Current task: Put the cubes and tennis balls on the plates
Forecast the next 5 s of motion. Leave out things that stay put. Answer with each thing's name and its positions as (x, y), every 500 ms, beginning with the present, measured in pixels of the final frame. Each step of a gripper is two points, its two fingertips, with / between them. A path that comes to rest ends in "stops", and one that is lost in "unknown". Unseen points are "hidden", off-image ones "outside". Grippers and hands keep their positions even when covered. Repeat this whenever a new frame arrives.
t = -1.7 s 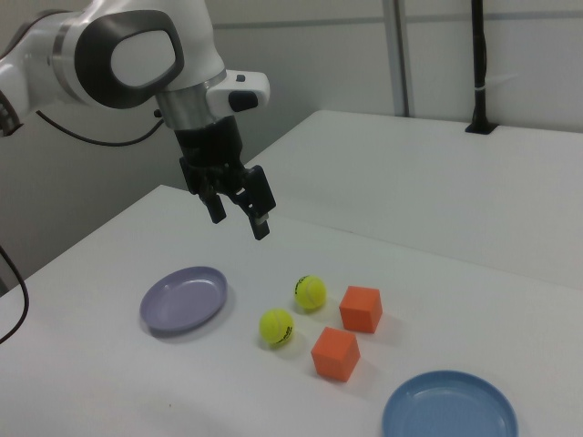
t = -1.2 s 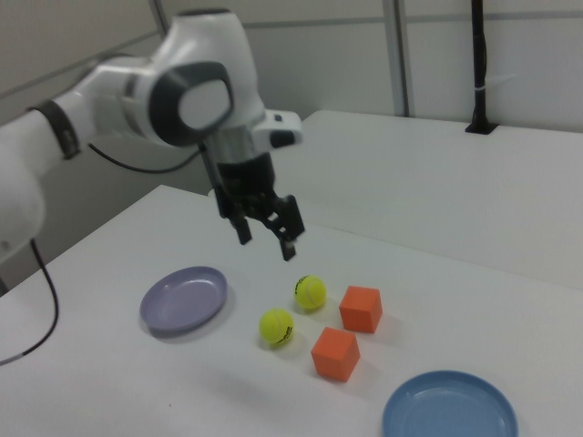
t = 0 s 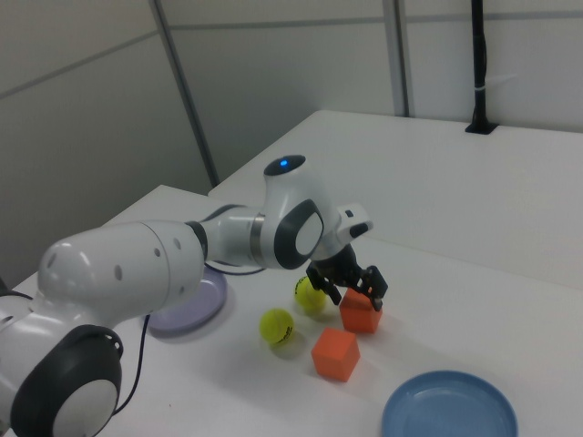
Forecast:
orange cube: (361, 310) (377, 317) (393, 325) (407, 346) (419, 378) (430, 405) stops
orange cube: (335, 354) (335, 354) (335, 354) (335, 354) (335, 354) (335, 354) (335, 354) (333, 352) (358, 363) (409, 385) (459, 408)
gripper: (380, 308)/(342, 303) (381, 315)/(354, 312) (390, 309)/(361, 305) (439, 381)/(407, 372) (454, 385)/(407, 373) (416, 321)/(370, 310) (341, 327)/(299, 322) (353, 357)/(314, 354) (343, 336)/(317, 335) (433, 345)/(404, 338) (485, 406)/(453, 396)

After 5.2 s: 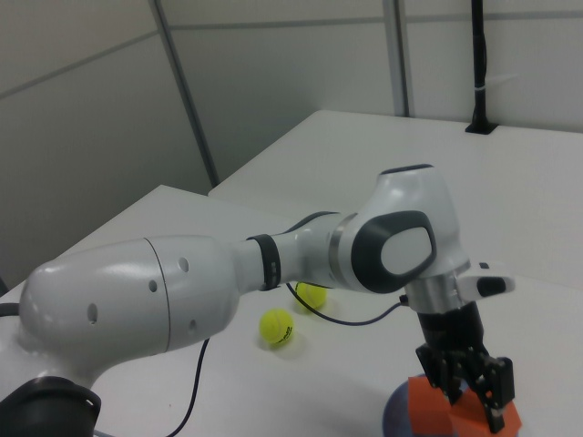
orange cube: (485, 419) (484, 423) (484, 427) stops
yellow tennis ball: (311, 292) (311, 292) (311, 292) (311, 292) (311, 292) (311, 293) (292, 289) (250, 278) (208, 267) (208, 283) (208, 290)
gripper: (499, 430)/(466, 419) (504, 424)/(459, 410) (467, 370)/(419, 355) (360, 280)/(320, 276) (326, 265)/(289, 265) (331, 283)/(295, 287) (327, 301)/(302, 304) (301, 271)/(277, 275) (226, 271)/(203, 275) (217, 289)/(189, 293) (236, 270)/(206, 271)

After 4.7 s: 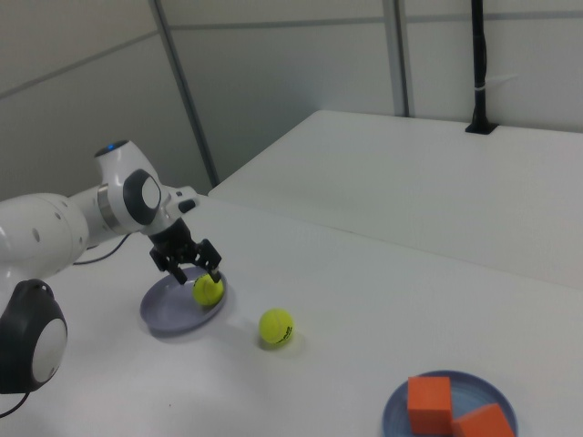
yellow tennis ball: (276, 326) (284, 330) (293, 334) (281, 326) (255, 308) (230, 290) (209, 289) (193, 301) (179, 311) stops
gripper: (220, 279)/(188, 281) (273, 287)/(245, 291) (300, 316)/(270, 320) (311, 340)/(281, 344) (323, 362)/(300, 366) (282, 306)/(260, 310) (197, 285)/(174, 292) (188, 292)/(158, 300) (183, 255)/(150, 261) (183, 236)/(147, 232) (200, 226)/(167, 218)

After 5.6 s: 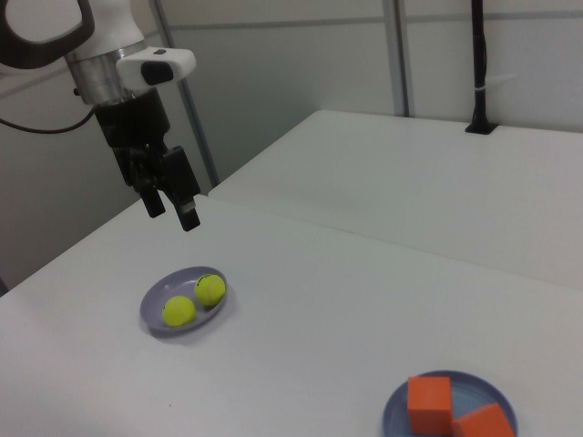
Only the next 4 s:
gripper: (193, 226)/(162, 215) (192, 235)/(161, 216) (186, 239)/(155, 220) (199, 247)/(169, 225) (213, 240)/(182, 214) (273, 230)/(241, 202) (292, 243)/(259, 214) stops

